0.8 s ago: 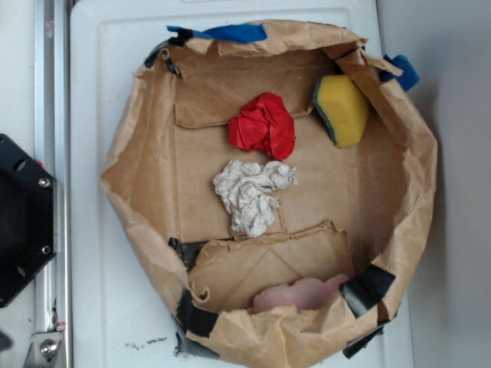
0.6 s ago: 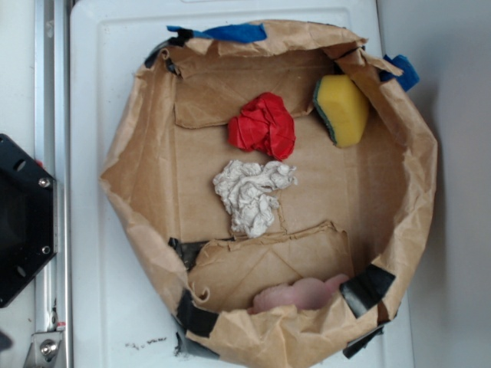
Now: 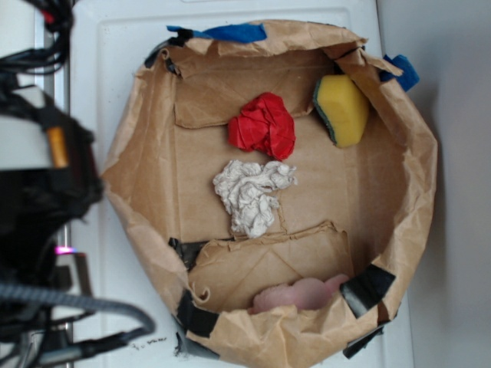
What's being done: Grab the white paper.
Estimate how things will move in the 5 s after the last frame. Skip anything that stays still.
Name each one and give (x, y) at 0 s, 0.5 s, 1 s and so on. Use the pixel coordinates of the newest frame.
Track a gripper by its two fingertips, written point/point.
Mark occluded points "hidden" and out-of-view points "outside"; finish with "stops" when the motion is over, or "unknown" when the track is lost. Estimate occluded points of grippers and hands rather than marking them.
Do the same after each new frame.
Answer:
crumpled white paper: (252, 195) (252, 195) (252, 195) (252, 195) (252, 195) (252, 195) (249, 192) (231, 210) (228, 212) (237, 209) (242, 207)
black robot gripper: (65, 234)/(65, 165) (159, 222)/(152, 148) (220, 211)/(207, 134) (240, 199)/(223, 126) (269, 180)/(249, 119) (272, 178)/(251, 125) (274, 180)/(255, 134) (253, 201)/(236, 160) (241, 193)/(235, 178) (252, 183)/(245, 166) (259, 177)/(252, 159)

